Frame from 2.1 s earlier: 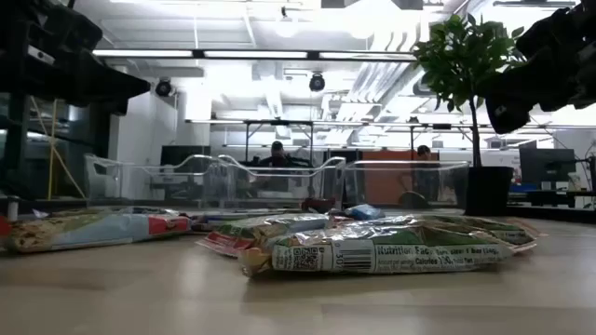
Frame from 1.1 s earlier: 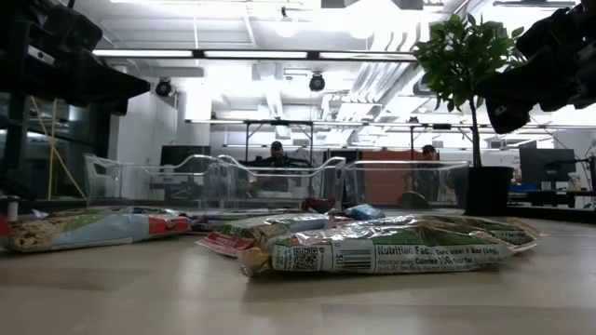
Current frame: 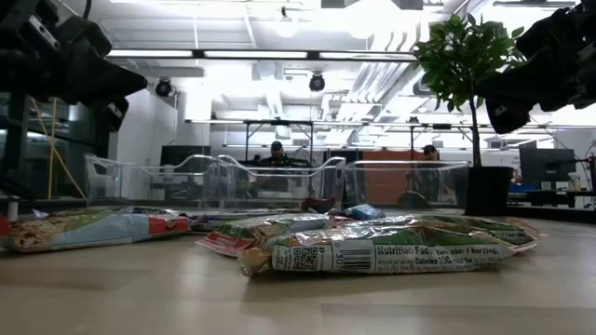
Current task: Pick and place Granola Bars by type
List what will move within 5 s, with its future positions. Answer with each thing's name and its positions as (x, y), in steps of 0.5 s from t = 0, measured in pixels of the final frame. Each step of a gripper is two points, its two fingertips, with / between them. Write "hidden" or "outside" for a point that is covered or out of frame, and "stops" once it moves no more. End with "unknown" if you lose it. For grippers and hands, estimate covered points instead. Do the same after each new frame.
light blue granola bar with dark end: (107, 218) (107, 218) (107, 218) (107, 218) (107, 218) (107, 218) (107, 218) (107, 218) (120, 217) (136, 194) (182, 87)
robot's left gripper: (146, 86)/(145, 84) (152, 90)/(152, 89) (167, 66)/(167, 64) (156, 118)/(156, 117) (120, 162)/(108, 154) (135, 184)/(99, 178) (144, 213)/(112, 215) (144, 225)/(118, 231) (142, 226)/(128, 229) (158, 194)/(155, 195) (186, 76)/(189, 78)
robot's right gripper: (477, 89)/(477, 89) (477, 89)/(477, 89) (471, 60)/(471, 60) (466, 23)/(466, 23) (451, 43)/(450, 46) (445, 61)/(441, 72) (446, 64)/(442, 76) stops

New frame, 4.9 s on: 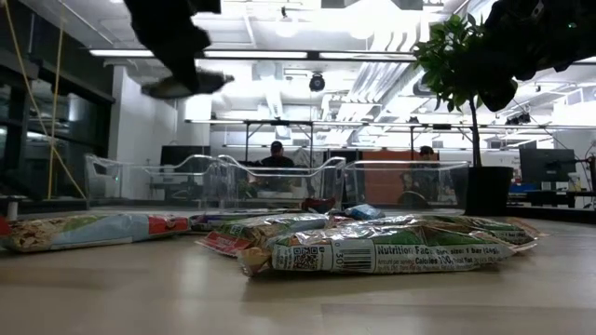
light blue granola bar with dark end: (187, 85) (159, 98) (147, 131) (139, 170) (132, 201) stops
granola bar with purple end: (244, 222) (244, 222) (244, 222) (244, 222) (244, 222) (244, 222) (244, 222) (244, 222) (244, 222) (244, 222) (260, 180)
robot's left gripper: (195, 85)/(197, 87) (151, 92)/(155, 94) (150, 138)/(154, 139) (147, 157)/(152, 158) (143, 164)/(153, 165) (212, 137)/(214, 130) (224, 129)/(210, 127) (249, 166)/(231, 167) (258, 207)/(232, 212) (256, 226)/(231, 235) (248, 231)/(227, 236)
robot's right gripper: (448, 67)/(443, 79) (447, 68)/(443, 80) (446, 70)/(442, 81) (446, 70)/(442, 81) (447, 70)/(443, 82) (448, 77)/(445, 88) (447, 78)/(444, 89) (451, 75)/(447, 86) (458, 76)/(452, 89) stops

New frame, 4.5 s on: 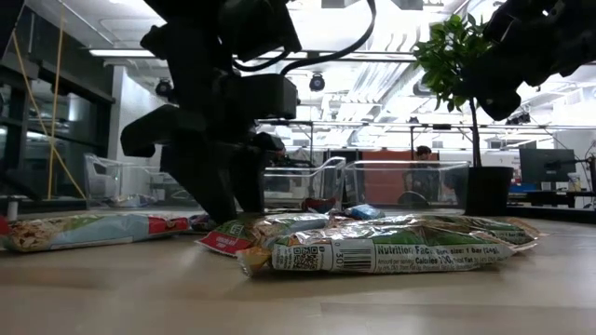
granola bar with purple end: (244, 222) (260, 180) (277, 138) (251, 109) (191, 127) (157, 176) (160, 198) stops
robot's left gripper: (256, 226)/(231, 235) (248, 231)/(227, 236) (264, 185)/(260, 184) (248, 110)/(250, 110) (184, 121)/(187, 123) (148, 182)/(152, 183) (156, 186)/(164, 188) (199, 142)/(211, 139) (246, 86)/(236, 80) (256, 158)/(232, 161) (269, 202)/(246, 210)
robot's right gripper: (461, 75)/(454, 88) (461, 75)/(454, 88) (461, 75)/(454, 88) (460, 82)/(453, 95) (458, 88)/(451, 100) stops

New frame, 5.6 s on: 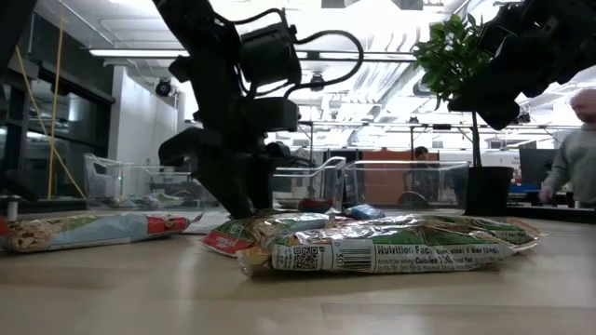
green granola bar with purple end: (275, 218) (275, 218) (267, 209) (259, 201) (253, 195) (255, 196) (254, 200) (242, 214) (242, 214) (232, 215) (241, 183)
robot's left gripper: (265, 222)/(244, 228) (260, 227)/(241, 232) (254, 216)/(246, 219) (231, 203)/(223, 203) (228, 201)/(218, 199) (229, 200)/(219, 199) (217, 214)/(207, 214) (203, 229)/(192, 230) (204, 230)/(192, 232) (184, 233)/(169, 235) (176, 232)/(168, 234)

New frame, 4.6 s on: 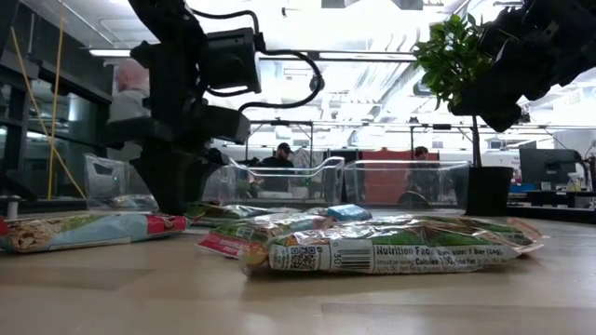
green granola bar with purple end: (229, 215) (243, 176) (258, 136) (250, 129) (198, 147) (177, 182) (175, 200) stops
robot's left gripper: (180, 233)/(164, 235) (175, 230)/(171, 230) (218, 150)/(216, 149) (230, 133)/(231, 134) (186, 146)/(188, 146) (162, 181)/(166, 182) (183, 180)/(197, 177) (206, 118)/(216, 109) (204, 64)/(206, 47) (197, 95)/(199, 75) (195, 90)/(196, 70)
robot's right gripper: (460, 98)/(454, 110) (460, 98)/(454, 109) (463, 103)/(457, 115) (463, 103)/(457, 115) (461, 106)/(456, 117) (460, 107)/(454, 117) (460, 107)/(454, 117) (460, 107)/(455, 117) (452, 91)/(447, 102) (423, 48)/(419, 57) (431, 100)/(411, 109)

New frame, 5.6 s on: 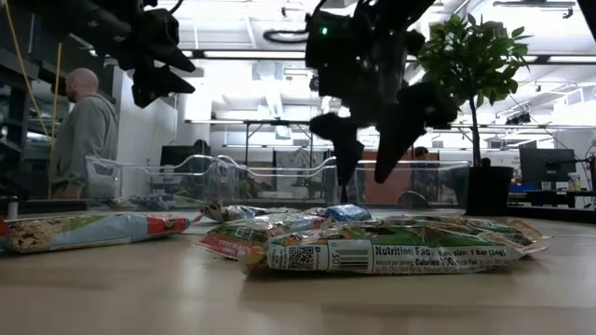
blue granola bar with red end: (341, 214) (341, 214) (341, 214) (342, 215) (356, 201) (326, 51) (319, 13) (293, 8) (268, 37) (277, 89) (293, 114)
robot's left gripper: (194, 91)/(194, 72) (187, 99)/(187, 81) (187, 100)/(187, 81) (187, 100)/(187, 82) (187, 101)/(188, 83) stops
robot's right gripper: (379, 183)/(345, 185) (354, 195)/(325, 190) (376, 218)/(344, 214) (368, 230)/(346, 225) (360, 206)/(352, 211) (331, 39)/(325, 53) outside outside (259, 16)/(256, 24) (265, 90)/(267, 95) (304, 133)/(309, 135)

